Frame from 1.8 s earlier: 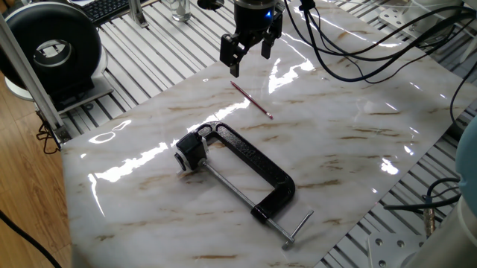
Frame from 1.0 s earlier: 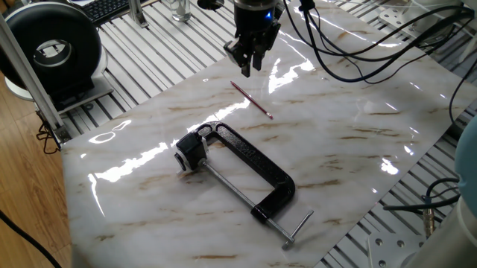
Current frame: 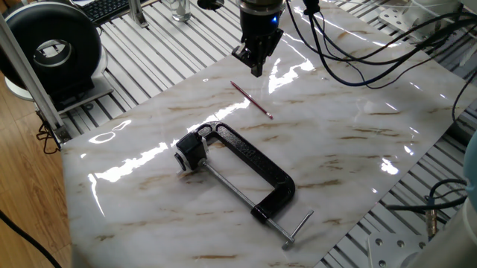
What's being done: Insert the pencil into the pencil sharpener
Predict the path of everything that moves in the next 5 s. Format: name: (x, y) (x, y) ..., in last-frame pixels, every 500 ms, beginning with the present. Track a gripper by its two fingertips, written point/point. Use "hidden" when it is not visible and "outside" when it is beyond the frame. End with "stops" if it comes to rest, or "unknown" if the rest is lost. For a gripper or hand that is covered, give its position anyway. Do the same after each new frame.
gripper: (257, 75)/(257, 74) (259, 80)/(259, 80) (259, 82)/(259, 82) (265, 81)/(267, 80) (265, 81)/(272, 76) (260, 89)/(269, 83) (255, 96)/(264, 89) (259, 97)/(267, 90) (255, 101)/(263, 95) (254, 104)/(264, 99) (255, 106)/(263, 101)

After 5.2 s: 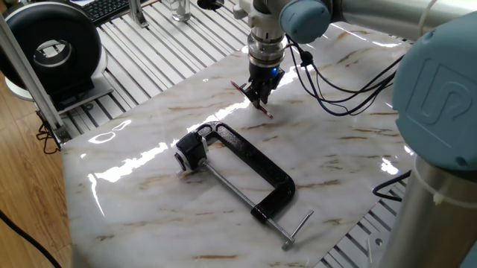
red pencil: (252, 100) (252, 100) (252, 100) (253, 99) (256, 96) (257, 93) (251, 98) (239, 101) (233, 103) (234, 107) (236, 111)
gripper: (255, 106)/(264, 101) (255, 107)/(263, 102) (256, 107)/(262, 103) (257, 106)/(260, 105) (262, 103)/(263, 102) (269, 96)/(269, 96) (260, 101)/(260, 100) (248, 98)/(248, 98) (242, 98)/(242, 98) (244, 102)/(243, 102) (246, 105)/(246, 105)

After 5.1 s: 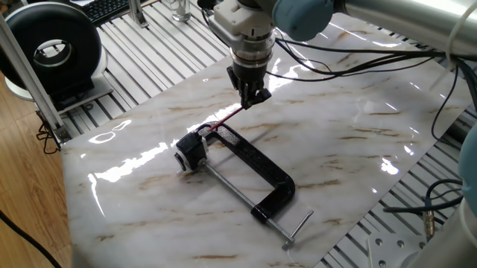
gripper: (246, 106)/(246, 106) (246, 110)/(246, 110) (243, 111)/(243, 111) (240, 111)/(240, 110) (239, 111)/(239, 111) (240, 111)/(240, 111) (241, 112)/(241, 112) stops

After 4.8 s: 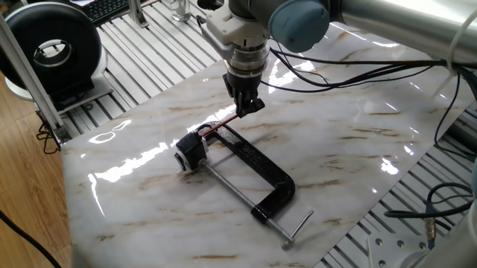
red pencil: (232, 118) (232, 120) (232, 121) (231, 122) (227, 125) (225, 127) stops
gripper: (241, 115)/(241, 115) (241, 117)/(240, 117) (241, 119)/(240, 119) (242, 118)/(242, 117) (238, 120)/(238, 120) (234, 124)/(234, 124) (229, 125)/(229, 125) (227, 126)/(226, 126) (234, 122)/(227, 112) (241, 117)/(227, 100) (246, 113)/(231, 96)

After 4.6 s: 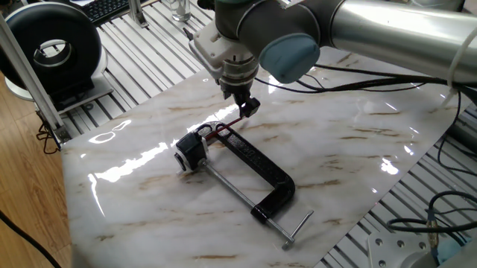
gripper: (243, 115)/(228, 98) (244, 114)/(230, 98) (238, 121)/(225, 106) (237, 126)/(225, 112) (234, 132)/(222, 119) (229, 133)/(227, 131) (231, 132)/(231, 132) (233, 130)/(232, 129) (233, 130)/(232, 129) (230, 128)/(230, 127) (230, 126)/(230, 126)

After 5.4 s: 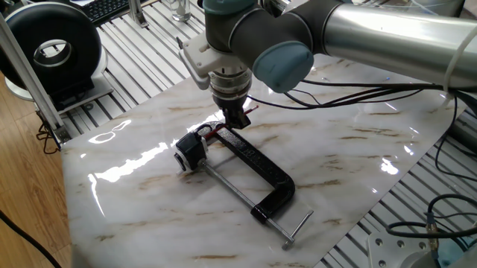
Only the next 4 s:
red pencil: (229, 124) (225, 123) (221, 122) stops
gripper: (228, 124)/(228, 124) (219, 121)/(218, 120) (217, 120)/(214, 117) (227, 121)/(213, 105) (232, 118)/(215, 100) (248, 106)/(234, 91) (269, 87)/(269, 87) (276, 90)/(276, 90) (273, 97)/(273, 96)

